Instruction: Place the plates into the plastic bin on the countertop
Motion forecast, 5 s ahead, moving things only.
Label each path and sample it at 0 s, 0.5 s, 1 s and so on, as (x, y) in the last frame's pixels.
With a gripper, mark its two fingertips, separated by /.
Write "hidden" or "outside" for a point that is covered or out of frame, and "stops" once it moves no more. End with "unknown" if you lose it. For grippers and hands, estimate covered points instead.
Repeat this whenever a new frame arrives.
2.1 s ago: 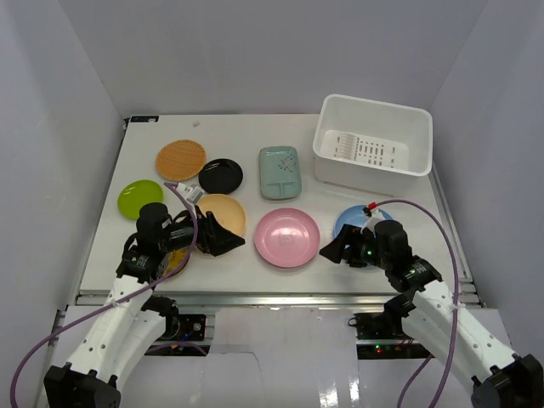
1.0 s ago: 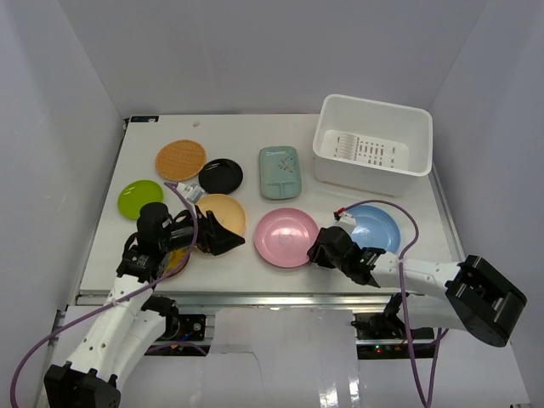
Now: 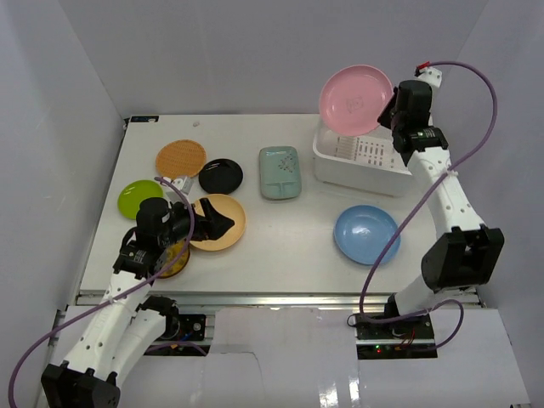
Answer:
pink plate: (356, 100) (359, 137) (359, 153) (360, 153) (360, 153) (360, 153) (360, 153) hidden hidden hidden hidden
pale orange plate: (217, 222) (217, 222) (217, 222) (216, 222) (224, 218) (286, 171) (373, 118) (367, 148) (364, 151) stops
robot's left gripper: (212, 220)/(233, 221) (212, 222)/(234, 224) (205, 220)/(228, 221) (191, 216)/(216, 214) (191, 216)/(216, 214) (193, 216)/(217, 215) (200, 218)/(223, 218) (228, 231)/(246, 231) (298, 248)/(320, 253) (329, 230)/(353, 234) (353, 225)/(355, 225)
robot's right gripper: (387, 111)/(388, 111) (378, 140)/(395, 146) (322, 148)/(344, 151) (240, 231)/(259, 230) (241, 222)/(242, 222) (324, 155)/(324, 155) (409, 131)/(410, 131) (383, 143)/(408, 155) (371, 154)/(393, 164) (371, 180)/(394, 186) (369, 184)/(391, 189)

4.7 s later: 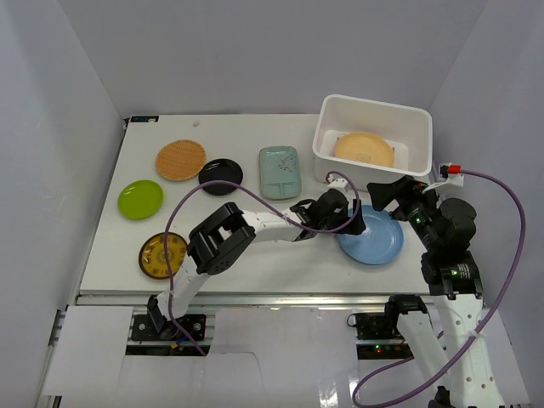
blue plate: (370, 235) (362, 245) (341, 240) (316, 229) (332, 181) (370, 123) (364, 152) stops
yellow patterned plate with dark rim: (164, 255) (164, 255) (164, 255) (164, 255) (164, 255) (164, 255) (164, 255) (164, 255) (164, 255) (181, 253) (285, 172)
robot's left gripper: (341, 224)/(364, 228) (349, 228)/(349, 228) (315, 235)/(315, 235) (285, 216)/(285, 216) (247, 203)/(273, 208) (195, 223)/(222, 227) (194, 226)/(222, 229) (153, 201)/(181, 200) (169, 220)/(198, 218) (173, 220)/(202, 218) (184, 209)/(214, 206)
robot's right gripper: (369, 183)/(392, 189) (368, 186)/(391, 191) (364, 194)/(388, 198) (330, 226)/(348, 225) (330, 185)/(334, 185) (384, 131)/(388, 133) (375, 131)/(400, 143) (238, 211)/(252, 208) (182, 257)/(195, 255) (185, 257)/(186, 257) (289, 160)/(290, 160)

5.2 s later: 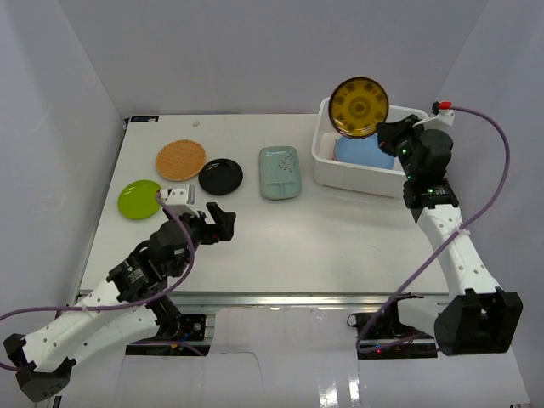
yellow patterned plate with dark rim: (359, 107) (370, 145) (365, 156) stops
black plate: (220, 177) (220, 177) (220, 177) (221, 177) (232, 176) (242, 187) (253, 204) (348, 126) (381, 133) (392, 149) (394, 150)
robot's left gripper: (205, 213)/(234, 212) (225, 226)/(251, 225) (207, 213)/(229, 201) (208, 201)/(220, 187) (217, 193)/(217, 193) (221, 201)/(221, 201) (231, 216)/(231, 216) (205, 209)/(222, 197) (153, 220)/(167, 197) (139, 233)/(146, 209) (143, 212)/(143, 209)
robot's right gripper: (377, 125)/(378, 125) (383, 147)/(399, 160) (340, 147)/(362, 152) (284, 230)/(303, 225) (281, 236)/(300, 231) (265, 216)/(286, 211) (276, 203)/(276, 203) (367, 133)/(367, 133) (388, 142)/(403, 154) (378, 147)/(397, 157) (327, 187)/(343, 189)

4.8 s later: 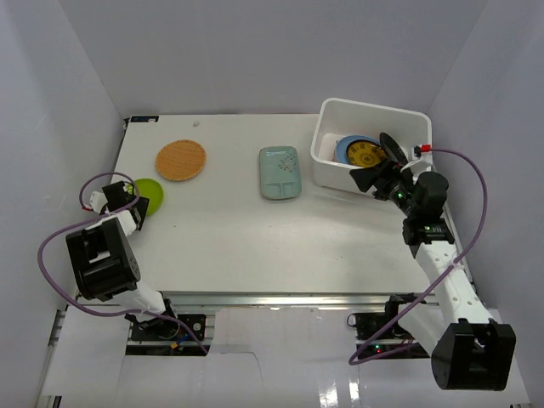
lime green plate: (141, 198) (152, 195) (194, 192) (232, 205) (238, 206) (255, 212) (300, 176) (356, 159) (370, 155) stops
woven wicker plate: (180, 160) (183, 157) (183, 156) (183, 156) (183, 156) (183, 156) (183, 156) (183, 156) (183, 157) (188, 162) (204, 171)
robot's left gripper: (140, 218)/(144, 203) (140, 209)/(140, 209) (156, 203)/(156, 203) (209, 213)/(209, 213) (216, 211)/(216, 211) (230, 213)/(230, 213) (218, 196)/(233, 187) (177, 197)/(188, 179) (167, 184)/(175, 164) (175, 166)/(175, 166) (183, 180)/(183, 180)
robot's right gripper: (351, 170)/(368, 175) (318, 192)/(334, 191) (276, 209)/(292, 204) (258, 212)/(275, 210) (268, 205)/(287, 202) (264, 203)/(281, 198) (318, 162)/(319, 162) (391, 140)/(399, 147) (378, 138)/(397, 151) (294, 188)/(313, 188) (258, 202)/(275, 197)

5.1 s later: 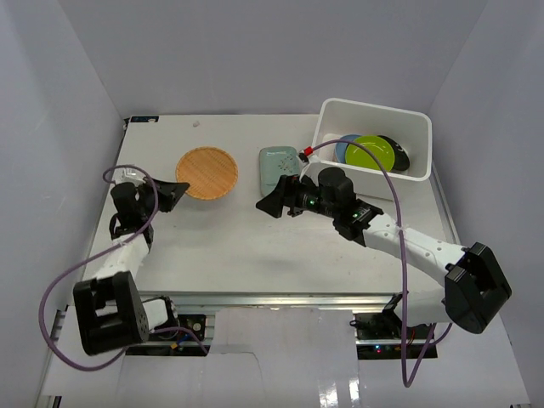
woven wicker plate: (207, 173) (240, 204) (276, 181) (328, 150) (348, 152) (368, 154) stops
pale teal rectangular plate: (280, 173) (280, 173) (280, 173) (280, 173) (280, 173) (280, 173) (279, 180) (268, 202) (268, 210) (324, 148) (374, 110)
robot's left gripper: (187, 184)/(187, 184) (216, 208)/(216, 208) (221, 217)/(228, 210) (224, 222)/(234, 213) (239, 205)/(253, 194) (252, 175)/(263, 169) (265, 172)/(266, 171) (243, 199)/(244, 198) (245, 207)/(246, 207) (233, 210)/(249, 210) (218, 219)/(236, 228)
robot's right gripper: (257, 203)/(274, 199) (257, 205)/(274, 202) (290, 179)/(291, 179) (388, 124)/(389, 125) (363, 130)/(384, 141) (312, 177)/(333, 177) (305, 191)/(326, 189) (289, 211)/(308, 207) (276, 223)/(282, 222) (294, 192)/(295, 192) (383, 122)/(384, 122)

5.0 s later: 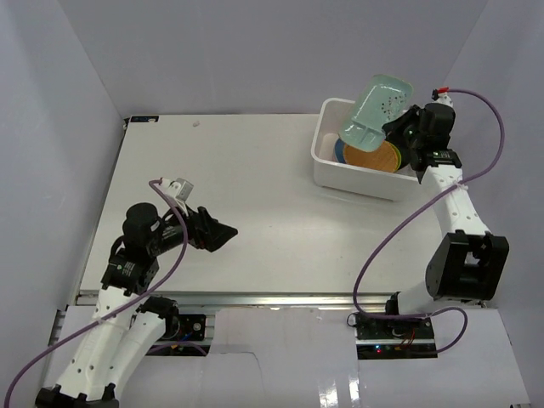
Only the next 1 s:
pale teal rectangular plate: (376, 113) (378, 140) (379, 150)
robot's right gripper: (385, 126)/(386, 126) (379, 145)/(395, 156) (391, 119)/(413, 133)

